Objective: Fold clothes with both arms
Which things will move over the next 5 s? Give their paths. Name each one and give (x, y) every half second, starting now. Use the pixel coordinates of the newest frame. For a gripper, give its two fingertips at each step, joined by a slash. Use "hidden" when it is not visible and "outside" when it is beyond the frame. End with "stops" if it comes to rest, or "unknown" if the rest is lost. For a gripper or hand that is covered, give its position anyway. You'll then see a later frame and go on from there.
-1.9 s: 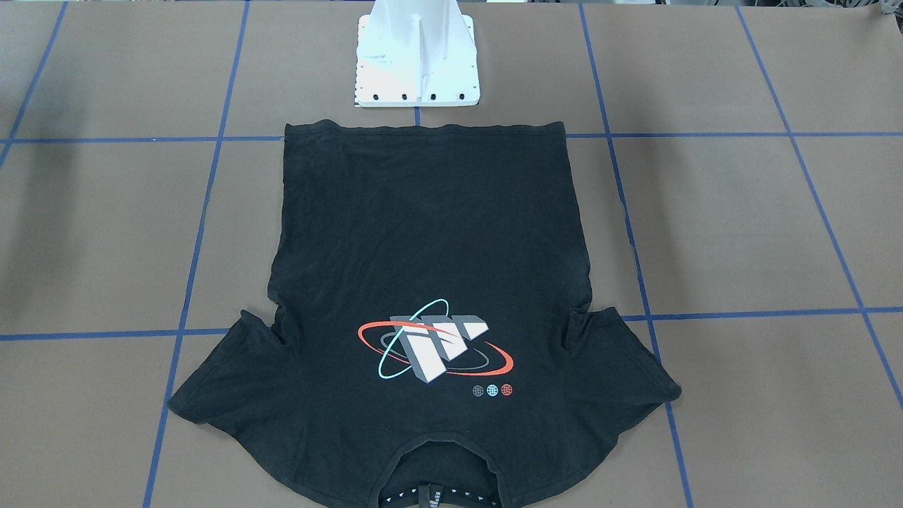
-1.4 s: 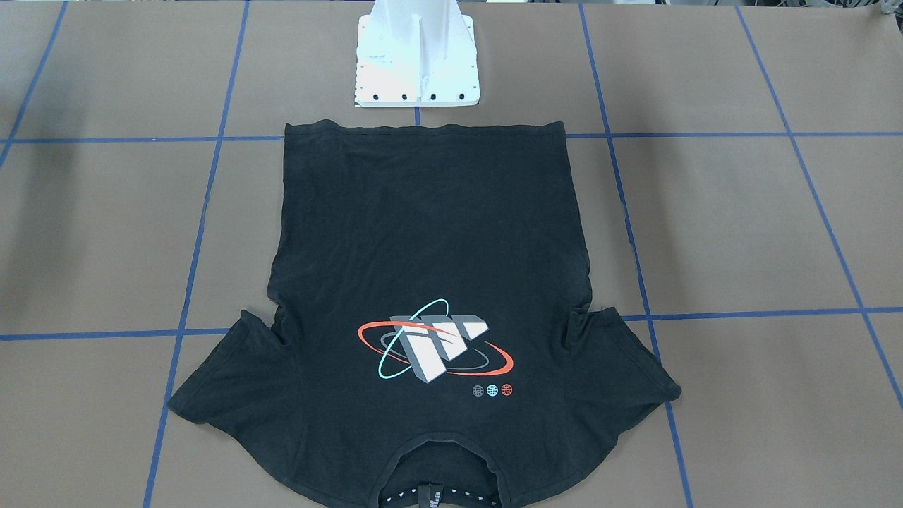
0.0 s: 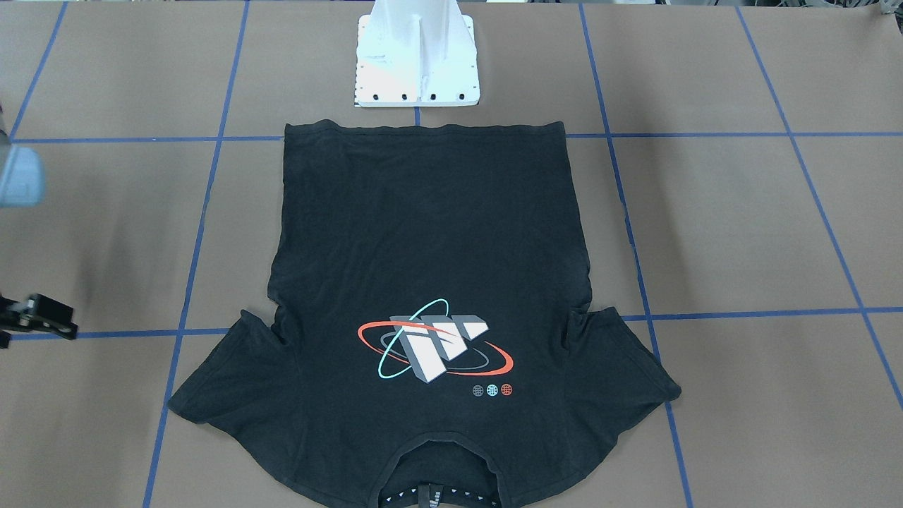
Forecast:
robot's right gripper: (73, 333)/(12, 341) (170, 388)/(117, 392) (205, 406)/(154, 408) (196, 407)/(153, 408) (193, 406)/(152, 406) (181, 408)/(166, 408) (180, 402)/(180, 402) (226, 360)/(226, 360) (303, 379)/(303, 379) (350, 377)/(350, 377) (359, 381)/(359, 381)

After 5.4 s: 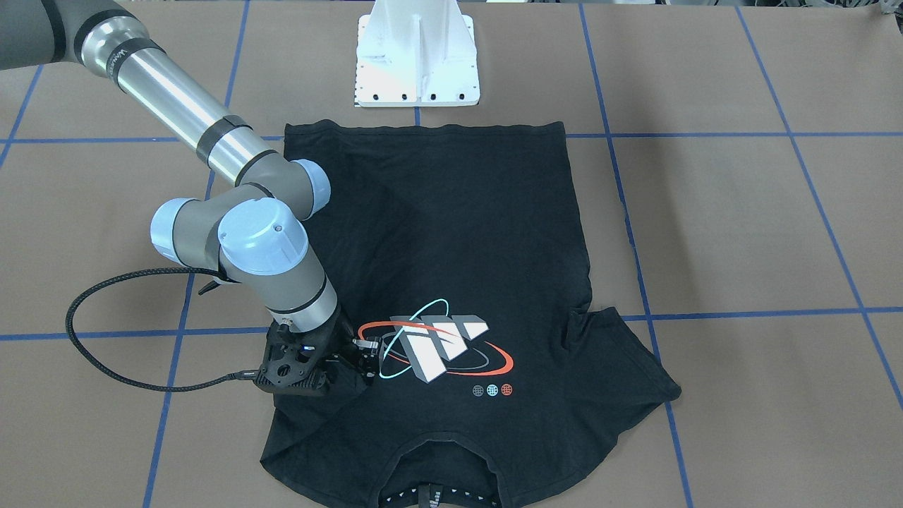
robot's left gripper: outside outside/(883, 212) (834, 309)/(786, 294) (745, 348)/(700, 333) (714, 368)/(675, 355) (709, 382)/(674, 370) (697, 392)/(668, 383) (687, 395)/(665, 388) (686, 398)/(664, 392) (675, 396)/(671, 394) (650, 386)/(650, 386)
robot's right gripper: (368, 381)/(338, 379) (362, 338)/(311, 336) (314, 292)/(265, 291) (255, 270)/(209, 267) (224, 257)/(178, 254) (211, 250)/(166, 245) (216, 245)/(171, 241) (218, 242)/(173, 239) (217, 242)/(171, 239) (218, 240)/(172, 239) (210, 237)/(165, 235)

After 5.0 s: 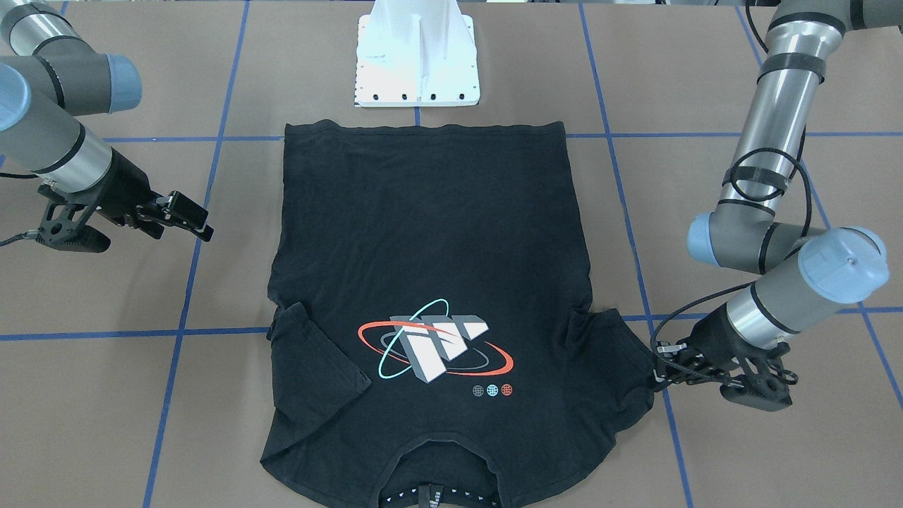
robot's left gripper: (649, 386)/(649, 386) (571, 353)/(571, 353) (533, 364)/(532, 364) (534, 383)/(532, 383) (534, 359)/(501, 358) (558, 302)/(515, 291) (568, 279)/(526, 267) (570, 274)/(529, 264) (562, 266)/(522, 256) stops
robot's right gripper: (210, 237)/(165, 235) (208, 238)/(163, 236) (209, 238)/(163, 236) (209, 238)/(163, 236) (218, 241)/(173, 237) (275, 223)/(235, 212) (330, 163)/(297, 147) (313, 132)/(285, 117) (305, 132)/(278, 117) stops

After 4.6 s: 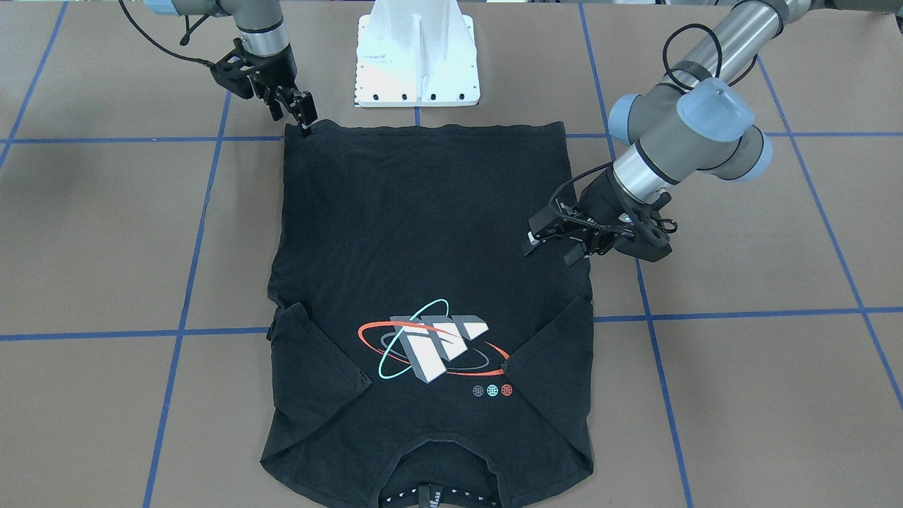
robot's left gripper: (563, 264)/(524, 254) (564, 264)/(525, 254) (566, 265)/(527, 256) (566, 264)/(527, 255) (564, 262)/(526, 254) (578, 238)/(543, 233) (566, 170)/(531, 174) (564, 144)/(534, 152) (573, 135)/(546, 143) (567, 129)/(545, 136) (565, 124)/(546, 130)
robot's right gripper: (307, 137)/(280, 121) (305, 138)/(280, 123) (304, 139)/(281, 125) (302, 139)/(283, 128) (294, 133)/(293, 133) (296, 124)/(294, 123) (292, 119)/(291, 118) stops

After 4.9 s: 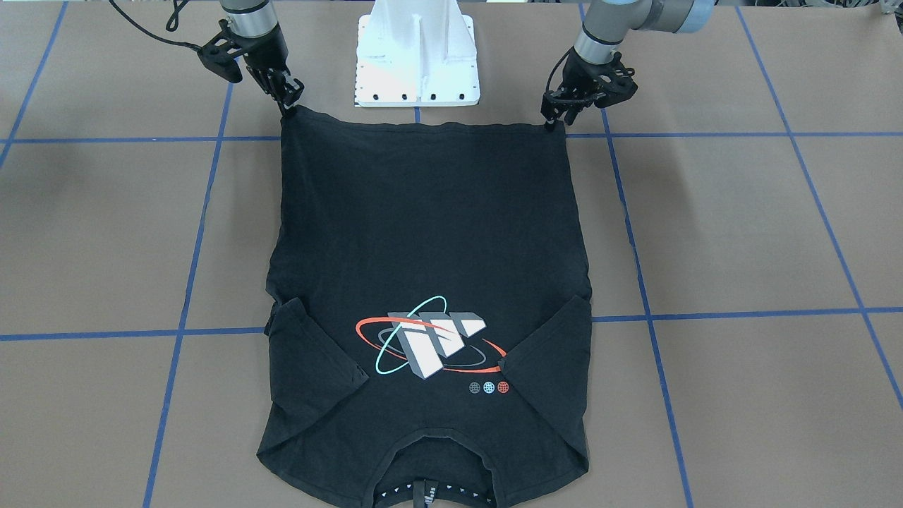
black printed T-shirt: (427, 315) (427, 314) (427, 308) (426, 293) (428, 291) (429, 309) (429, 334) (430, 343) (431, 347) stops
robot's left gripper: (565, 124)/(545, 131) (558, 125)/(556, 126) (557, 107)/(557, 107) (541, 73)/(541, 73) (525, 90)/(525, 90) (558, 151)/(558, 151) (615, 227)/(614, 227) (633, 263)/(632, 263) (636, 316)/(636, 317) (639, 354)/(638, 354) (643, 371)/(643, 371)
robot's right gripper: (291, 117)/(289, 117) (290, 118)/(289, 117) (290, 116)/(288, 116) (279, 94)/(278, 93) (287, 119)/(285, 118) (277, 172)/(275, 171) (248, 244)/(246, 243) (236, 306)/(234, 305) (249, 369)/(247, 368) (247, 403)/(245, 402) (252, 408)/(250, 407)

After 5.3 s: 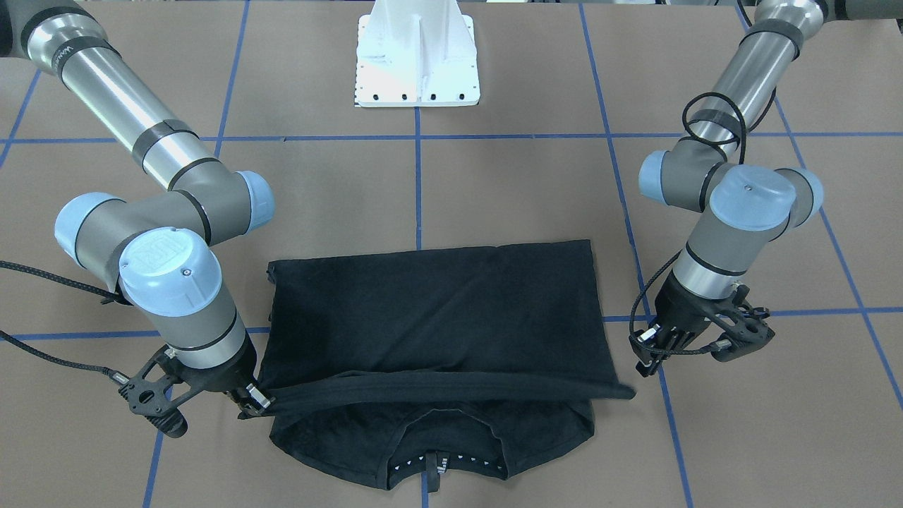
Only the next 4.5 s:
black printed T-shirt: (433, 356) (433, 356) (433, 356) (433, 356) (433, 356) (433, 356) (431, 354) (427, 351) (385, 314) (365, 254)
robot's right gripper: (252, 409)/(250, 407) (271, 416)/(245, 396) (285, 375)/(248, 343) (290, 306)/(261, 277) (292, 289)/(268, 265) (293, 287)/(270, 264) (292, 284)/(279, 271) (284, 266)/(283, 265) (250, 208)/(249, 208) (286, 110)/(285, 109)

